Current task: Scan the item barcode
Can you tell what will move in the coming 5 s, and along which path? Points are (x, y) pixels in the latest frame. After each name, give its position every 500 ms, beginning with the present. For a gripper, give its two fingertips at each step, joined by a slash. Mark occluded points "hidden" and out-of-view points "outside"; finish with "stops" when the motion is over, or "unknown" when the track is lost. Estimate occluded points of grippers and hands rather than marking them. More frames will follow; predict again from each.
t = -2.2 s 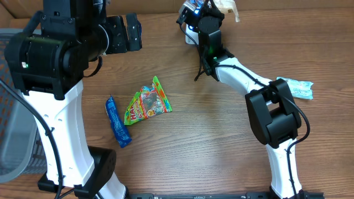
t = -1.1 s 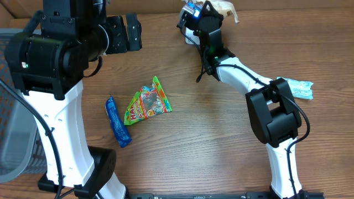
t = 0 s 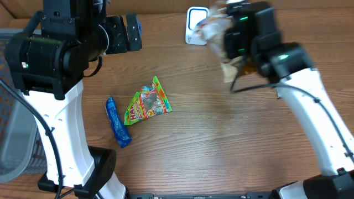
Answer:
beige and brown snack pouch: (228, 41) (282, 51) (301, 60) (304, 63) stops
green Haribo candy bag: (148, 103) (148, 103) (148, 103) (148, 103) (148, 103) (148, 103) (148, 103) (152, 100) (190, 96) (206, 95) (206, 95)
robot's right gripper: (235, 34)/(239, 33) (301, 41)/(303, 43) (316, 54)/(321, 68) (285, 44)/(293, 56) (185, 59)/(203, 60) (153, 94)/(171, 94) (150, 102)/(164, 102) (163, 104)/(164, 104) (216, 96)/(218, 96) (214, 82)/(226, 83) (203, 90)/(203, 90)

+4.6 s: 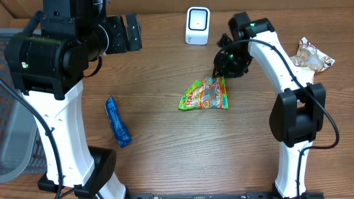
green Haribo candy bag: (206, 95) (206, 95) (208, 96) (209, 97) (209, 96) (210, 96) (210, 97) (209, 97) (203, 99) (208, 94) (218, 82)
robot's right gripper: (214, 78)/(222, 78) (204, 94)/(204, 94) (208, 96)/(208, 96) (207, 82)/(207, 82) (208, 95)/(208, 95) (205, 83)/(216, 81) (225, 82)/(243, 84) (215, 93)/(227, 95) (213, 99)/(213, 99) (224, 84)/(224, 84) (230, 76)/(230, 76)

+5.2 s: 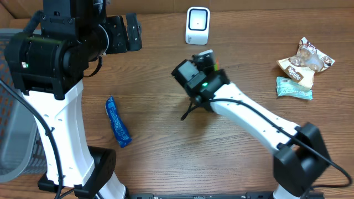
green Haribo candy bag: (210, 80) (193, 95) (188, 103) (189, 103) (189, 103) (196, 100) (206, 95) (204, 93) (200, 85) (200, 82) (198, 82)
robot's right gripper: (218, 80)/(218, 80) (182, 110)/(192, 102) (173, 106)/(197, 94) (196, 93)/(217, 88) (195, 104)/(214, 105) (202, 102)/(217, 103) (225, 98)/(244, 100) (212, 101)/(232, 107) (210, 80)/(227, 79) (206, 81)/(223, 86) (203, 79)/(216, 83)

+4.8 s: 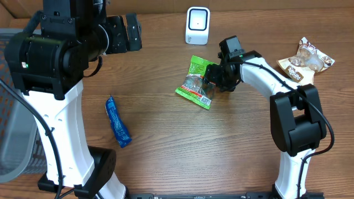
green Haribo candy bag: (200, 82) (196, 81) (195, 86) (199, 84) (202, 82) (197, 81) (192, 81) (197, 82) (202, 86) (207, 91) (207, 91)
robot's right gripper: (203, 81)/(218, 86) (208, 81)/(209, 82) (207, 84)/(207, 84) (209, 66)/(209, 66) (213, 68)/(226, 74) (206, 84)/(217, 88) (202, 86)/(202, 86) (205, 76)/(205, 76) (199, 46)/(199, 46) (199, 46)/(199, 48) (211, 56)/(231, 61)

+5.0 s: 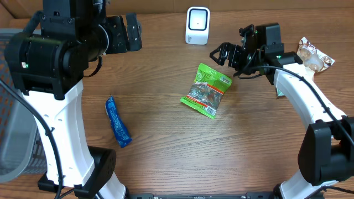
green Haribo candy bag: (207, 91) (207, 91) (206, 92) (204, 95) (208, 88) (219, 69) (215, 61) (202, 72) hidden hidden hidden
robot's right gripper: (211, 56)/(231, 61) (210, 67)/(228, 59) (201, 86)/(214, 76) (211, 94)/(214, 92) (213, 82)/(213, 82) (231, 67)/(231, 67) (222, 57)/(222, 57) (216, 70)/(216, 70) (186, 86)/(187, 86) (187, 89)/(187, 89) (239, 58)/(239, 58)

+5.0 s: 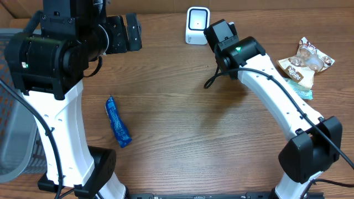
green Haribo candy bag: hidden (227, 73) (224, 78) (215, 89) (199, 102) (198, 103) (198, 103) (199, 103) (199, 101) (200, 95) (200, 91)
robot's right gripper: (239, 58)/(239, 58) (229, 71)/(229, 71) (242, 67)/(242, 67) (223, 76)/(223, 76) (185, 111)/(191, 98) (171, 96)/(181, 92) (185, 100)/(198, 103) (200, 101)/(216, 100) (207, 92)/(218, 91) (207, 88)/(219, 83) (199, 90)/(212, 87)

